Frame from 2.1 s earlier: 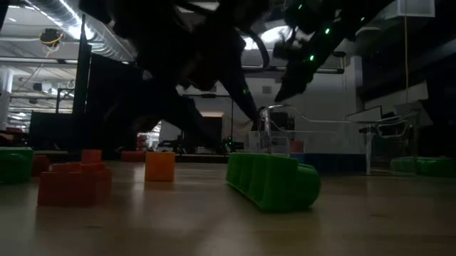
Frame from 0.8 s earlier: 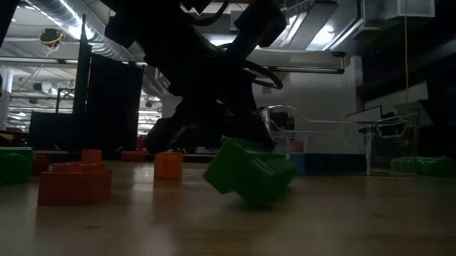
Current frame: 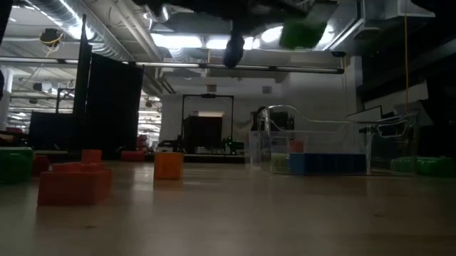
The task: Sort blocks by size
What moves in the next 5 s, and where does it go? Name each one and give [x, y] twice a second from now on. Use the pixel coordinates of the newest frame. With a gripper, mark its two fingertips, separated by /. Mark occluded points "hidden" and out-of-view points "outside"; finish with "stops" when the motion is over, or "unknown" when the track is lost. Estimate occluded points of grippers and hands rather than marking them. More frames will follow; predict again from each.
long green block: [304, 28] [276, 80] [280, 99] [294, 157] stops
green block: hidden hidden hidden hidden hidden hidden hidden hidden hidden [375, 87] [315, 78]
robot's left gripper: [306, 17]/[306, 17] [280, 68]/[280, 68] [279, 78]/[282, 75] [279, 81]/[284, 76] [280, 80]/[284, 76] [279, 83]/[283, 78] [279, 83]/[283, 78] [279, 83]/[283, 78] [279, 83]/[283, 78] [251, 42]/[253, 38] [177, 53]/[179, 47]
robot's right gripper: outside outside outside outside outside outside outside outside outside outside [290, 55]/[287, 50]

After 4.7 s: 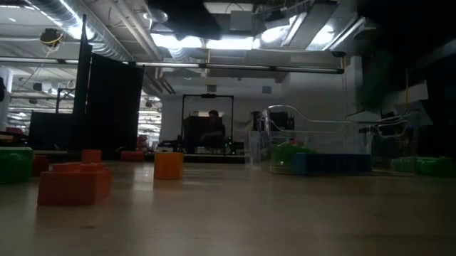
small light orange block: [168, 166] [168, 166] [168, 166] [168, 166] [168, 166] [168, 166] [168, 166] [168, 166] [168, 166] [170, 164] [209, 129]
green block: [375, 87] [275, 73] [274, 97] [275, 132] [276, 149] [276, 152] stops
robot's left gripper: [219, 38]/[220, 34] [161, 67]/[163, 62] [181, 76]/[182, 71] [187, 66]/[183, 59] [194, 93]/[191, 89] [171, 117]/[167, 116] [173, 146]/[169, 148] [171, 146]/[165, 149] [174, 160]/[168, 167] [176, 168]/[173, 171] [213, 135]/[212, 132]
robot's right gripper: [385, 70]/[369, 70] [277, 71]/[275, 65] [268, 112]/[268, 109] [267, 135]/[268, 132] [269, 133]/[271, 125] [263, 113]/[265, 107] [262, 98]/[262, 93] [257, 93]/[255, 88] [275, 78]/[272, 75] [323, 31]/[319, 37] [375, 1]/[369, 16]

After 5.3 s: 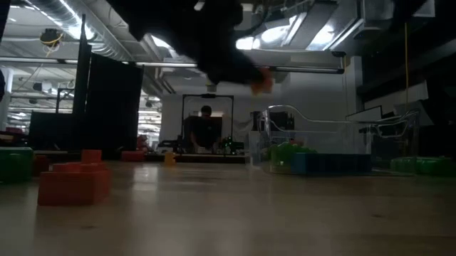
small light orange block: [261, 81] [276, 75] [323, 97] [327, 135] hidden hidden hidden hidden hidden hidden hidden
robot's left gripper: [264, 84]/[265, 81] [280, 76]/[284, 74] [323, 97]/[327, 95] [323, 122]/[331, 119] [322, 104]/[333, 100] [322, 99]/[333, 95] [327, 104]/[337, 102] [326, 107]/[337, 105] [326, 106]/[337, 104] [319, 83]/[329, 81] [279, 43]/[284, 40]
robot's right gripper: [404, 19]/[400, 32] outside outside outside outside outside outside outside outside outside [443, 115]/[447, 116]

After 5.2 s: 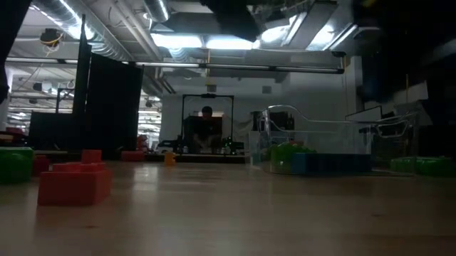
dark orange studded block: [75, 185] [75, 185] [75, 185] [75, 185] [75, 185] [75, 185] [75, 185] [75, 185] [77, 184] [172, 129] [291, 62]
small blue block: [370, 89] [335, 98] [314, 104] hidden hidden hidden hidden hidden hidden hidden hidden
robot's left gripper: [256, 42]/[259, 36] [201, 62]/[199, 53] [173, 68]/[162, 56] [162, 83]/[144, 68] [125, 99]/[105, 67] [101, 133]/[81, 115] [115, 148]/[101, 137] [105, 164]/[84, 158] [100, 191]/[79, 195] [201, 149]/[201, 141] [294, 66]/[301, 58]
robot's right gripper: [379, 93]/[383, 92] [326, 99]/[330, 94] [314, 109]/[320, 107] [313, 110]/[323, 106] [313, 110]/[323, 107] [314, 110]/[323, 107] [314, 110]/[323, 108] [314, 111]/[324, 108] [323, 111]/[332, 108] [341, 77]/[347, 82] [352, 34]/[352, 54]

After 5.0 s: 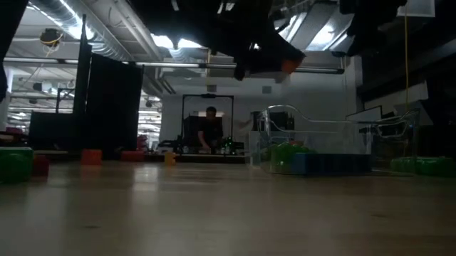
dark orange studded block: [291, 62] [279, 58] hidden hidden hidden hidden hidden hidden hidden hidden hidden
robot's left gripper: [294, 66]/[301, 58] [282, 60]/[289, 55] [313, 90]/[320, 86] [320, 113]/[329, 111] [317, 99]/[331, 95] [256, 77]/[265, 71] [142, 76]/[138, 68] [66, 106]/[23, 99] [52, 154]/outside [41, 169]/outside [34, 170]/[6, 173]
robot's right gripper: [352, 34]/[352, 54] [340, 16]/[339, 39] [330, 2]/[328, 27] [331, 3]/[329, 28] [339, 23]/[340, 43] [344, 35]/[346, 50] [344, 38]/[346, 52] stops

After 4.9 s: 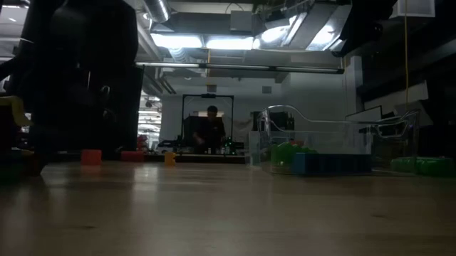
small red block: [30, 166] [83, 142] [219, 105] [281, 83] [316, 102] [323, 137] hidden hidden hidden hidden hidden
robot's left gripper: [32, 172]/[4, 174] [87, 146]/[68, 146] [226, 109]/[221, 108] [300, 62]/[306, 60] [319, 98]/[327, 96] [320, 111]/[332, 108] [318, 99]/[330, 94] [317, 96]/[329, 93] [320, 95]/[331, 93] stops
robot's right gripper: [344, 39]/[345, 53] [343, 39]/[345, 53] [343, 39]/[345, 53] [349, 42]/[351, 56] [352, 51]/[356, 60] [392, 54]/[395, 68] [449, 21]/[444, 47] outside outside outside outside

